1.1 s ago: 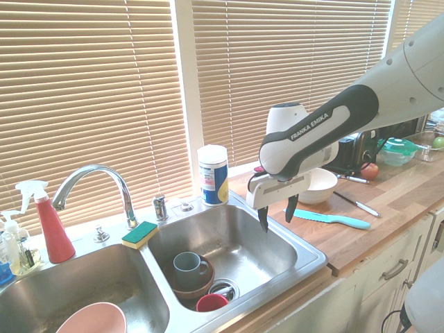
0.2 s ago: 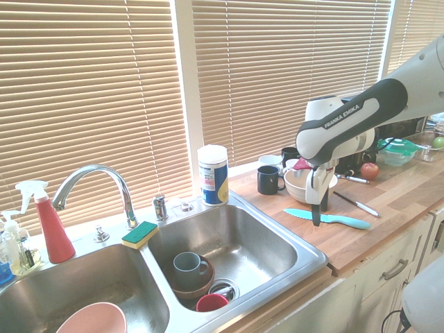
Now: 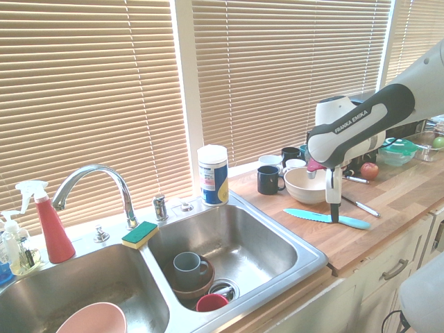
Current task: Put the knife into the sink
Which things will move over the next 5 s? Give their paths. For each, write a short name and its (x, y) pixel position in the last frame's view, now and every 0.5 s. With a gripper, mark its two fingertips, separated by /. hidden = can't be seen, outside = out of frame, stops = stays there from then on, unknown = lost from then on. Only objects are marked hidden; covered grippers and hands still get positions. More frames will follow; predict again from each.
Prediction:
light blue plastic knife: (328, 219) (328, 219) (328, 219) (328, 219) (328, 219) (328, 219) (327, 219) (328, 218) (327, 211) (306, 202) (259, 211)
robot gripper: (335, 223)/(334, 208) (337, 226)/(336, 212) (334, 228)/(334, 213) (332, 230)/(333, 215) (333, 230)/(333, 215) (335, 227)/(336, 218) (336, 225)/(336, 221) (337, 223)/(337, 219) (335, 216)/(336, 212) (313, 207)/(316, 204) (262, 218)/(268, 214)

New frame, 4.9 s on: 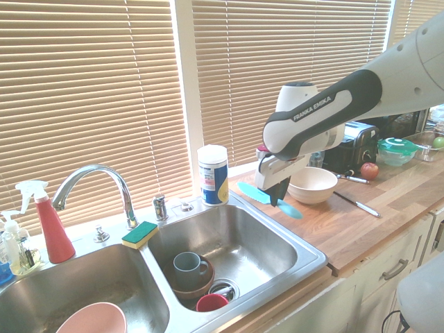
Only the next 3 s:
light blue plastic knife: (269, 200) (233, 241) (227, 265) (231, 279) (232, 289) stops
robot gripper: (273, 207)/(279, 203) (232, 247)/(240, 244) (225, 270)/(233, 267) (229, 283)/(237, 280) (230, 294)/(238, 291) (225, 293)/(237, 290) (221, 293)/(237, 289)

